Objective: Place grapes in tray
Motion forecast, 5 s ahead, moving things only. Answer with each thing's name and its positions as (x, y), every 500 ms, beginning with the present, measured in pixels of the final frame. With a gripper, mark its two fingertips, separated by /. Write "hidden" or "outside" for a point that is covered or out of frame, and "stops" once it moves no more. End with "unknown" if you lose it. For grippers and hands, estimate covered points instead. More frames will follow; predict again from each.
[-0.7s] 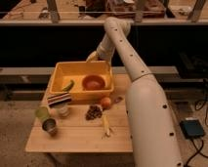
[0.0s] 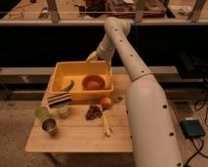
robot's right gripper: (107, 71)/(88, 65) (107, 71)/(88, 65) (107, 71)/(88, 65) (107, 71)/(88, 65) (109, 75)/(88, 70) (112, 90)/(91, 87) (116, 98)/(94, 97) (110, 103)/(89, 103) (103, 109)/(83, 111) (102, 112)/(84, 114) (95, 113)/(88, 114)

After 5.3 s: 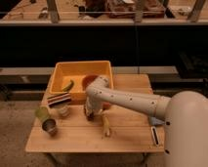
bunch of dark purple grapes: (91, 113) (94, 112) (99, 105) (96, 89) (83, 77) (64, 76) (62, 75) (65, 75) (67, 76) (72, 84) (77, 91)
robot's right gripper: (92, 114)/(91, 114) (95, 111)/(94, 111) (102, 101)/(101, 101) (99, 82)/(98, 82) (84, 67)/(83, 67) (64, 67)/(63, 67) (62, 72)/(61, 72) (68, 69)/(62, 68) (76, 70)/(58, 68) (77, 71)/(58, 70) (80, 71)/(60, 70)

